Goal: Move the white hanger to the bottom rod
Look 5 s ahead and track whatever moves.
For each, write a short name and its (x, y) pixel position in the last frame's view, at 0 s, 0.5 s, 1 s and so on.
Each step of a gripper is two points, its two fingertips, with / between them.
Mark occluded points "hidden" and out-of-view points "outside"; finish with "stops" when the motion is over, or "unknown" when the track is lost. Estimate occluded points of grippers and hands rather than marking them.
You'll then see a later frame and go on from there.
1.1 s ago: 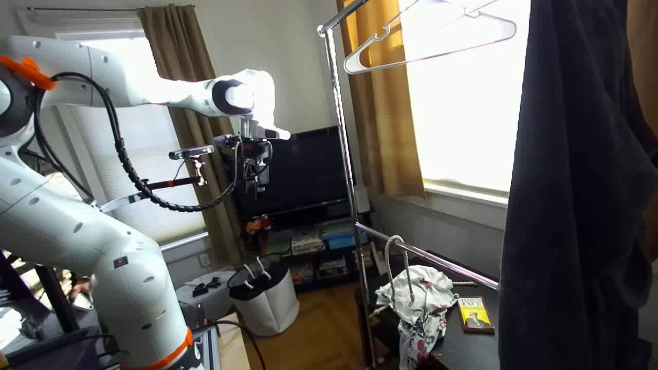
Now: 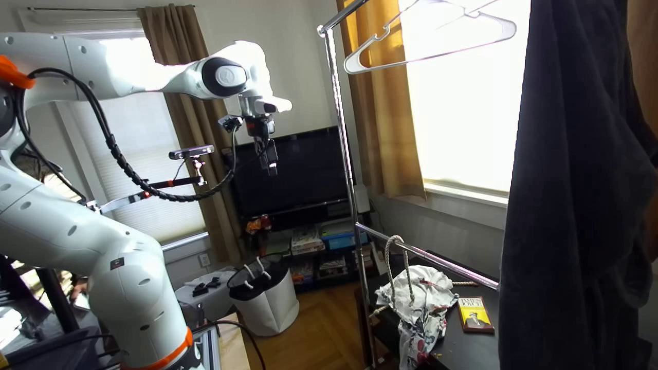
white plastic hanger: (429, 32) (429, 32) (429, 32) (429, 32) (429, 32) (429, 32) (431, 29) (429, 26) (411, 22) (393, 17) (373, 29)
gripper: (274, 175)/(266, 169) (283, 134)/(278, 129) (310, 64)/(309, 65) (324, 32)/(326, 41) (349, 25)/(348, 38) (373, 46)/(368, 56) (383, 46)/(381, 49) (390, 38)/(390, 38) (372, 9)/(372, 9) (348, 13)/(348, 13) (324, 36)/(324, 36)

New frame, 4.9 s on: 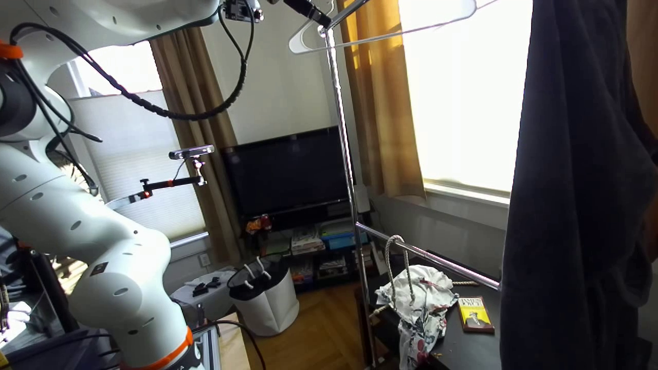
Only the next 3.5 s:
white plastic hanger: (380, 14) (355, 71) (341, 148) (328, 177) (329, 207) (330, 237) (342, 252) (385, 238)
gripper: (329, 24)/(330, 24) (316, 81)/(316, 82) (312, 152)/(311, 152) (301, 171)/(300, 171) (275, 219)/(274, 218) (306, 233)/(305, 233) (332, 229)/(330, 227) (343, 213)/(333, 209)

